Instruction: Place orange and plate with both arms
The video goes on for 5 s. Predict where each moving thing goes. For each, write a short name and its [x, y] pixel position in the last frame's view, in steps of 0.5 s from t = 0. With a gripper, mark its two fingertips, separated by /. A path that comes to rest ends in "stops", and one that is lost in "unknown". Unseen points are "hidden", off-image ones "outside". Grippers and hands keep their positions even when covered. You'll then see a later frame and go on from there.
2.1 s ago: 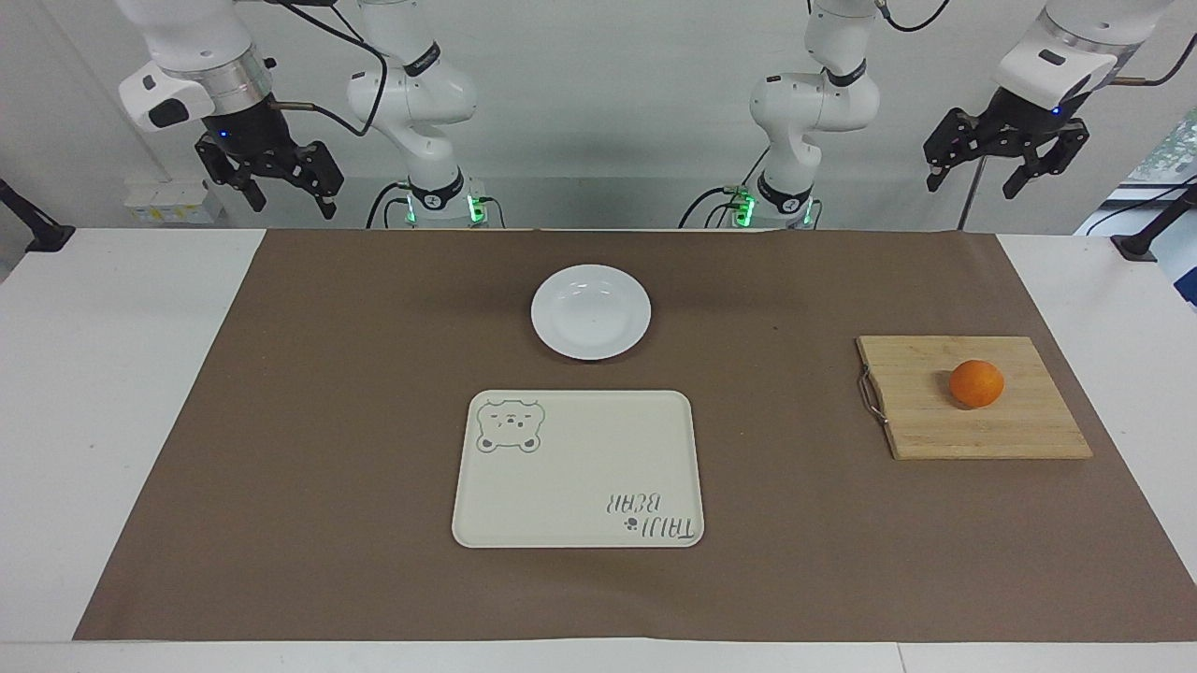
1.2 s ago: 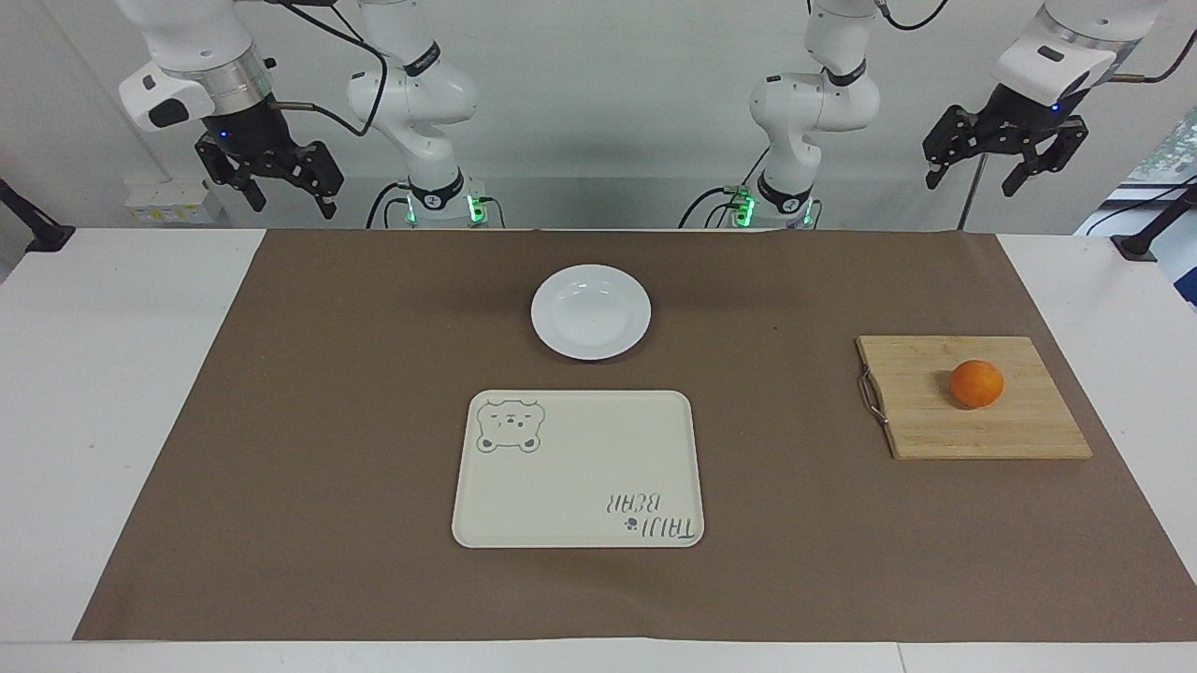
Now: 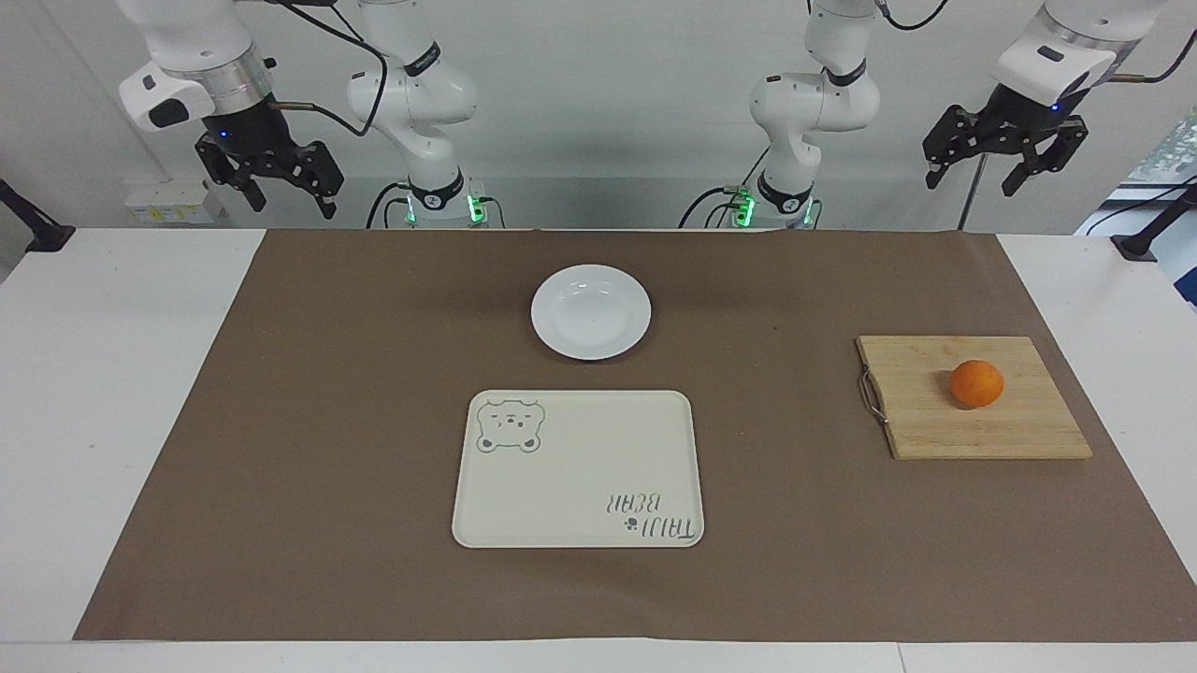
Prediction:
orange: [976, 383] [976, 383] [976, 383] [976, 383] [976, 383] [976, 383] [976, 383] [977, 384] [978, 385] [975, 382] [884, 355]
robot's left gripper: [935, 184]/[1006, 189] [935, 184]/[1006, 189] [935, 183]/[1006, 189] [936, 185]/[1007, 190] [968, 211]/[1039, 215] [973, 278]/[1039, 285] [969, 340]/[1028, 348] [967, 376]/[1022, 384] [954, 381]/[1006, 388] [953, 380]/[999, 388] [868, 347]/[915, 357]

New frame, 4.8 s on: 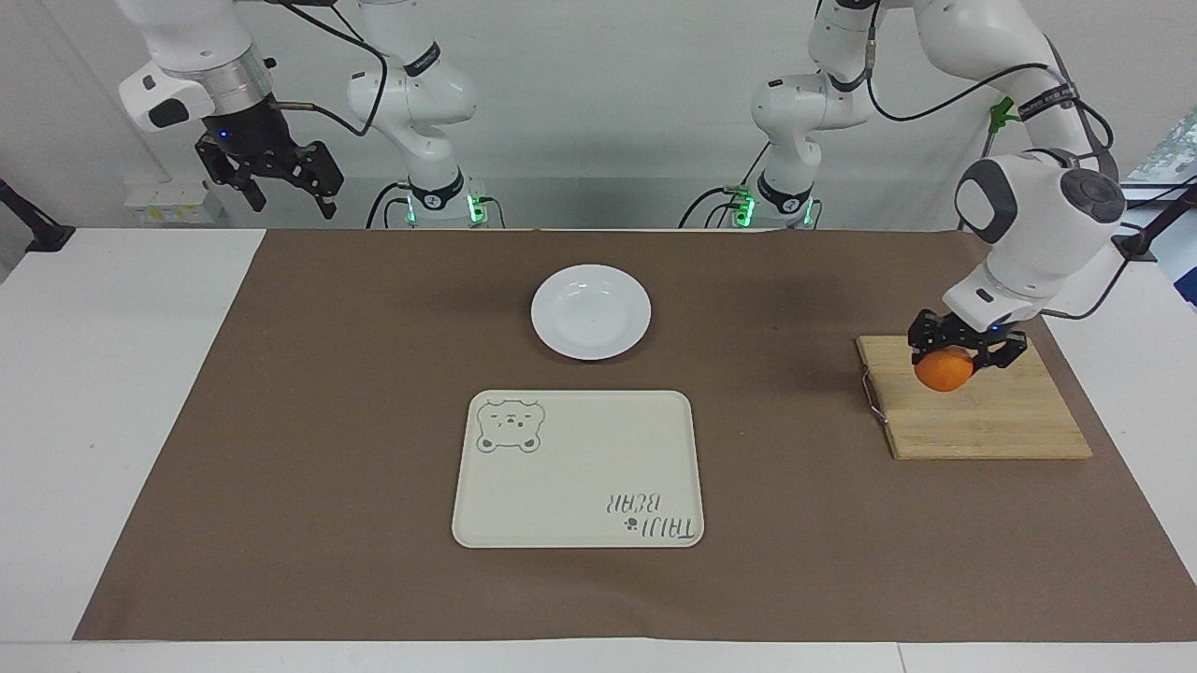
orange: [945, 368] [805, 338] [703, 307] [628, 290] [589, 305] stops
robot's left gripper: [918, 362]/[966, 373] [779, 336]/[825, 343] [678, 303]/[721, 313] [604, 286]/[643, 299] [566, 303]/[600, 316] [565, 300]/[609, 316] [664, 291]/[716, 308] [814, 276]/[880, 293] [917, 217]/[988, 231] [942, 223]/[1014, 236] [948, 216]/[1019, 229]
robot's right gripper: [262, 206]/[328, 214] [262, 206]/[328, 214] [262, 206]/[328, 214] [262, 206]/[328, 214] [262, 206]/[328, 214] [262, 206]/[328, 214] [277, 218]/[342, 218] [372, 286]/[422, 277] [437, 311]/[474, 298] [474, 319]/[502, 302] [495, 332]/[517, 308]

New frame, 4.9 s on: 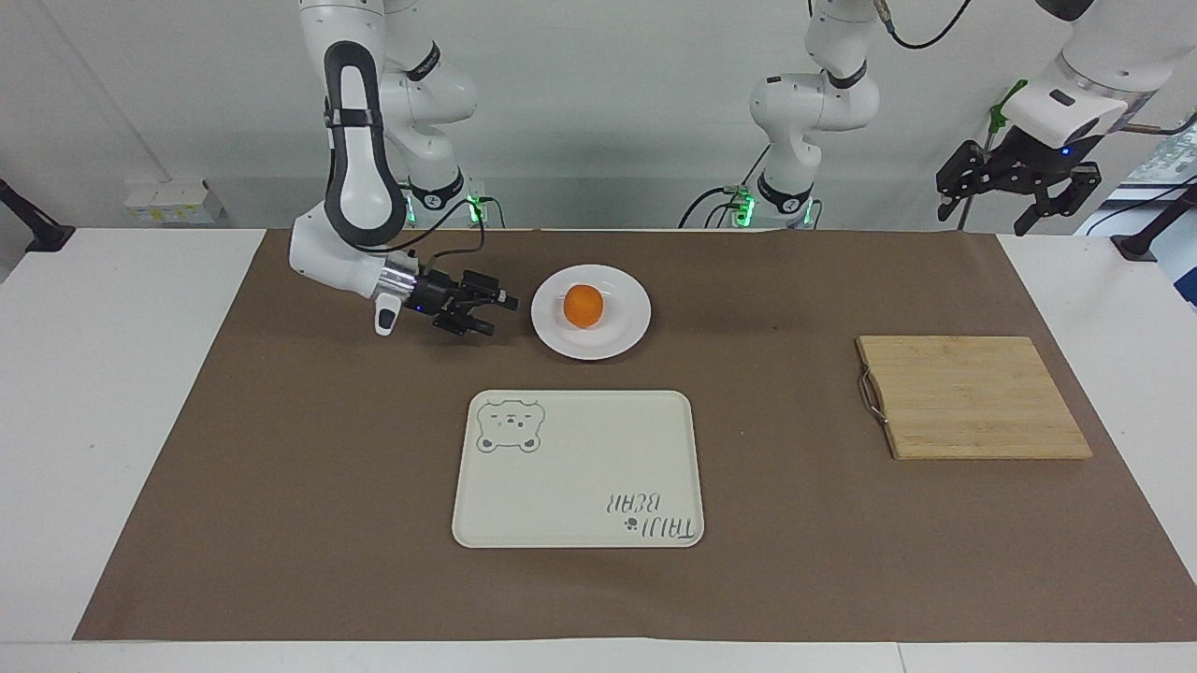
orange: [584, 305] [584, 305] [584, 305] [584, 305] [584, 305] [586, 304] [587, 303] [590, 303] [591, 301] [590, 313] [585, 350]
white plate: [591, 310] [591, 310] [591, 310] [591, 310] [592, 310] [594, 310] [595, 310] [597, 310] [598, 309] [598, 321] [596, 352]
robot's right gripper: [494, 330]/[516, 307] [505, 334]/[527, 308] [522, 326]/[544, 302] [529, 322]/[551, 298] [542, 317]/[556, 303] [547, 313]/[552, 309] [549, 312]/[550, 311] [549, 313]/[550, 312] [552, 310]/[553, 309] [549, 319]/[550, 318] [547, 348]/[548, 347]

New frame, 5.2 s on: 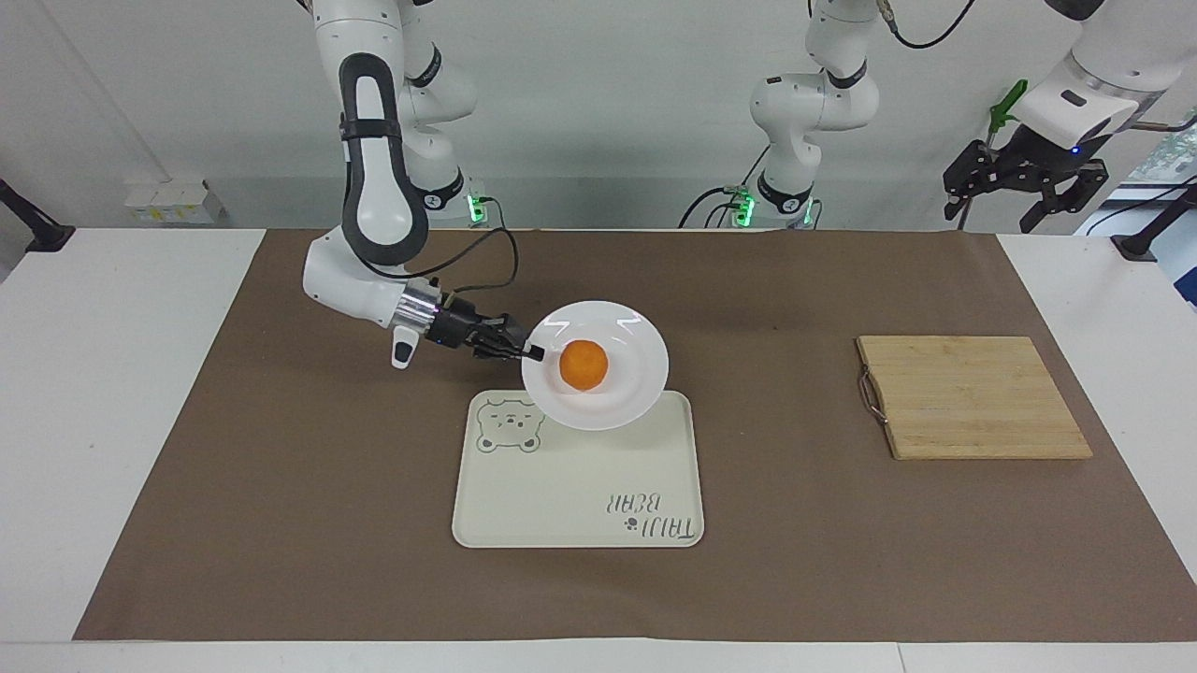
orange: [584, 365] [556, 407] [557, 460] [600, 471] [623, 492] [624, 489] stops
white plate: [595, 365] [571, 407] [573, 460] [597, 469] stops
robot's right gripper: [541, 358]/[542, 357] [517, 391]/[518, 390] [517, 440]/[518, 440] [541, 453]/[542, 453] [543, 458]/[544, 458] [545, 456]/[546, 456] [522, 462]/[540, 459] [462, 467]/[505, 462] [363, 446]/[419, 444] [321, 351]/[382, 351] [316, 274]/[374, 278]

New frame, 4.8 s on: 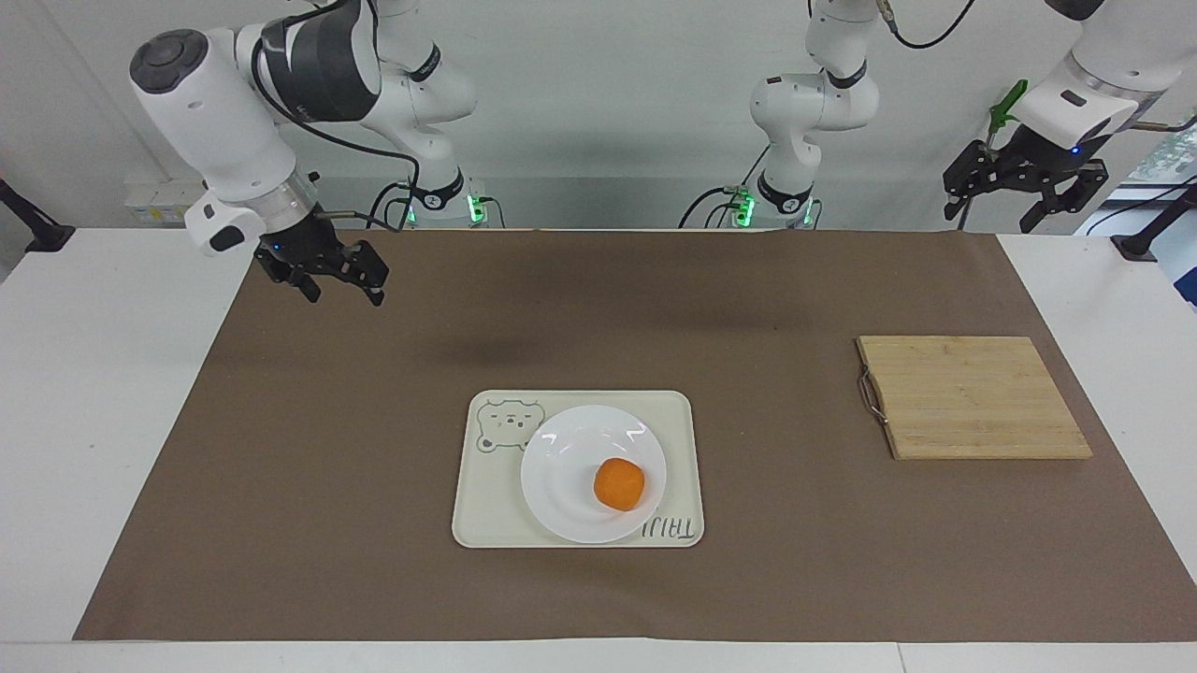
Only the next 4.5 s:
robot's right gripper: [318, 296]/[377, 300] [313, 273]/[372, 277] [305, 275]/[366, 280] [288, 262]/[349, 268] [279, 232]/[341, 238] [261, 213]/[324, 219] [256, 213]/[319, 218] [256, 213]/[319, 218] [261, 212]/[325, 217] [252, 204]/[317, 209]

